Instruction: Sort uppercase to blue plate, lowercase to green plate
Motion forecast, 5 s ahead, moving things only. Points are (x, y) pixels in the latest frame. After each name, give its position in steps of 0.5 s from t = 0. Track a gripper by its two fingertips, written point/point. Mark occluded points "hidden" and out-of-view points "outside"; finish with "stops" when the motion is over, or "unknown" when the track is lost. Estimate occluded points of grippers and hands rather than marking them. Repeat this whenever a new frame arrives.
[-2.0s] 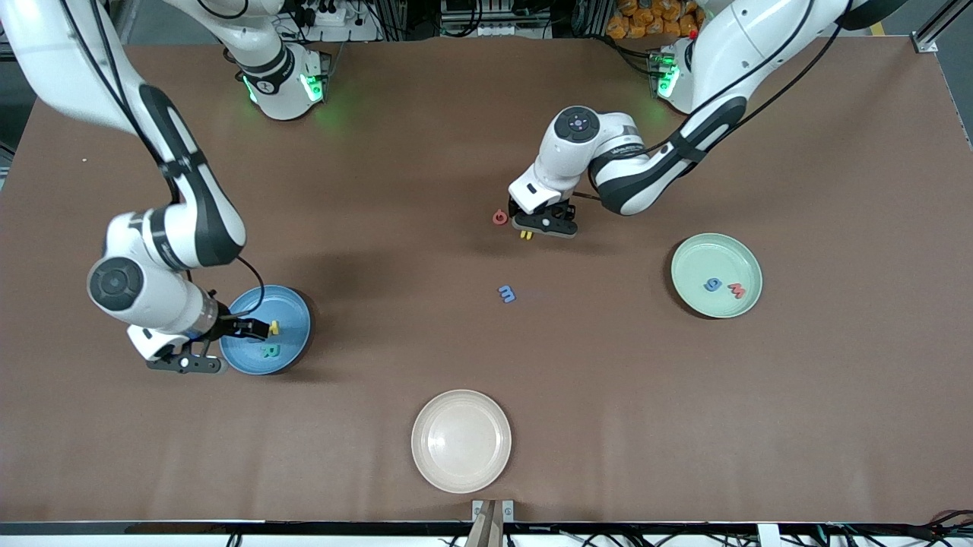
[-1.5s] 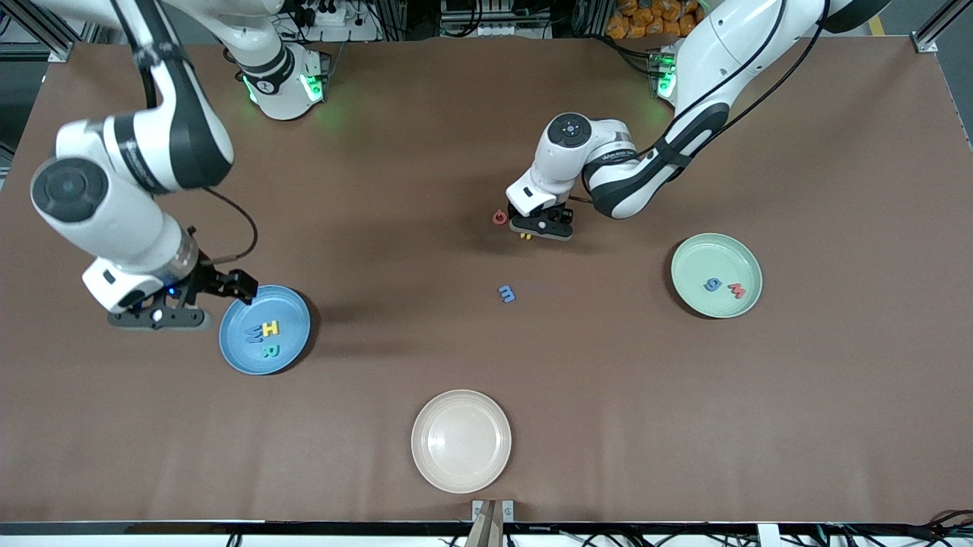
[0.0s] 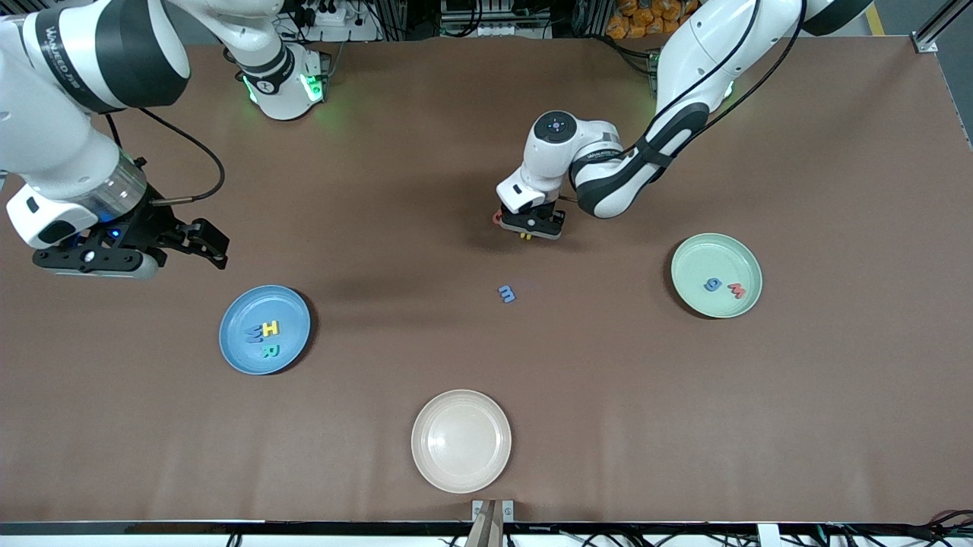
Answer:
robot's left gripper: (514, 230)/(535, 235) (513, 232)/(534, 237) (516, 235)/(532, 239) (517, 237)/(532, 241) (521, 240)/(534, 243) (524, 243)/(537, 246) (533, 246)/(546, 249) (559, 246)/(572, 250) (622, 256)/(635, 261) (716, 264)/(726, 269) (734, 269)/(734, 269)
robot's right gripper: (166, 262)/(222, 264) (199, 263)/(253, 263) (254, 260)/(306, 263) (266, 258)/(318, 262) (266, 258)/(318, 262) (267, 258)/(318, 262) (267, 258)/(318, 262) (268, 257)/(319, 262) (344, 240)/(392, 245) (453, 208)/(497, 213) (485, 207)/(522, 210)

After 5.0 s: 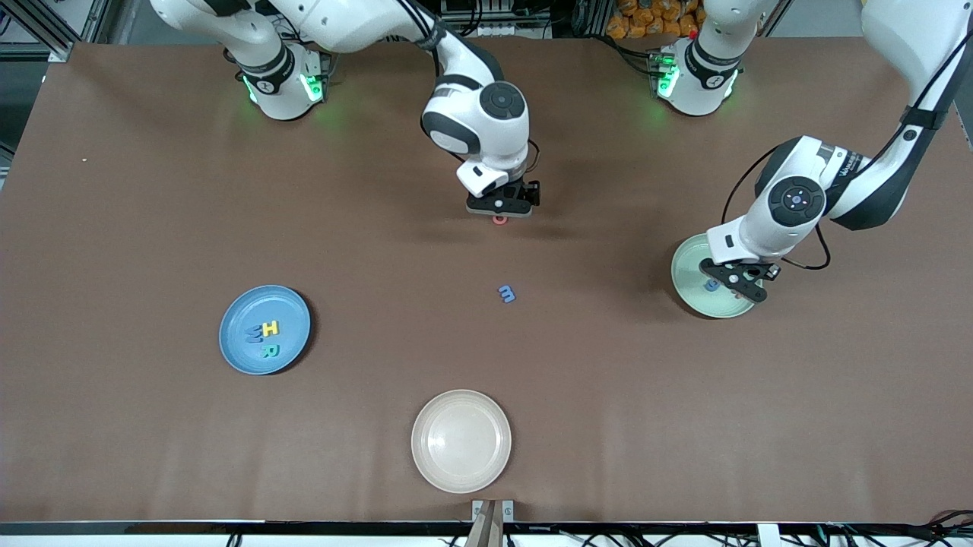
red letter Q: (499, 217) (499, 217) (499, 217) hidden hidden (500, 227) (488, 243) hidden hidden hidden (286, 318)
robot's left gripper: (734, 269)/(735, 269) (734, 269)/(734, 269) (733, 269)/(739, 272) (724, 266)/(737, 271) (716, 271)/(732, 276) (700, 276)/(722, 281) (696, 278)/(733, 286) (675, 278)/(706, 282) (620, 279)/(650, 278) (558, 286)/(586, 281) (534, 295)/(561, 288)
robot's right gripper: (485, 206)/(523, 210) (484, 208)/(521, 212) (485, 210)/(520, 213) (484, 221)/(514, 224) (490, 216)/(515, 219) (496, 220)/(510, 221) (473, 247)/(488, 250) (387, 276)/(404, 278) (300, 302)/(318, 303) (253, 315)/(269, 317) (257, 319)/(278, 322)

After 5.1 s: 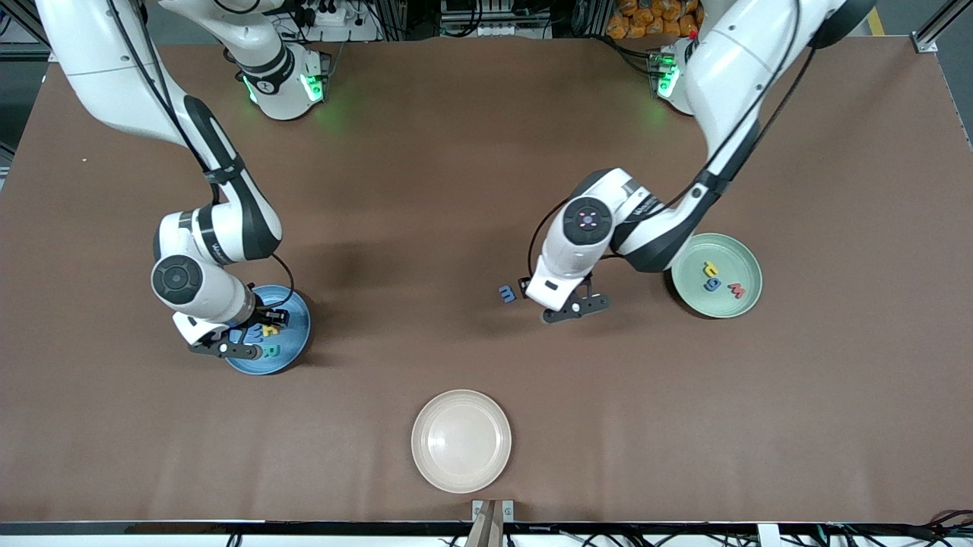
robot's left gripper: (533, 296)/(559, 289) (514, 305)/(540, 296) (501, 305)/(526, 295) (492, 298)/(516, 287) (495, 298)/(519, 288) (498, 297)/(515, 290) (503, 296)/(513, 291) (503, 295)/(513, 291) (524, 293)/(536, 290) (574, 293)/(586, 291) (640, 282)/(652, 283)
robot's right gripper: (254, 320)/(278, 323) (222, 310)/(266, 316) (207, 302)/(254, 308) (198, 283)/(248, 289) (211, 281)/(261, 287) (214, 280)/(263, 285) (215, 279)/(264, 284) (239, 275)/(289, 277) (233, 274)/(284, 274) (160, 247)/(217, 245) (100, 212)/(164, 207)

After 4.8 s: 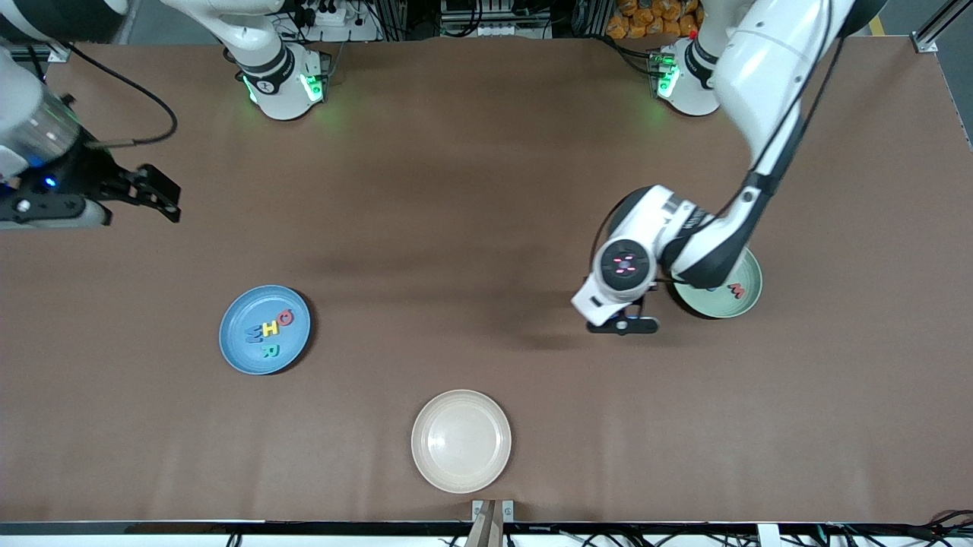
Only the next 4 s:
robot's left gripper: (613, 288)/(626, 288) (665, 279)/(678, 280) (720, 274)/(732, 277) (723, 274)/(735, 276) (720, 277)/(739, 280) (742, 272)/(766, 274) (785, 259)/(821, 259) (808, 218)/(870, 215) (834, 178)/(896, 170)
robot's right gripper: (113, 220)/(176, 217) (74, 206)/(136, 200) (54, 194)/(117, 188) (53, 186)/(116, 180) stops

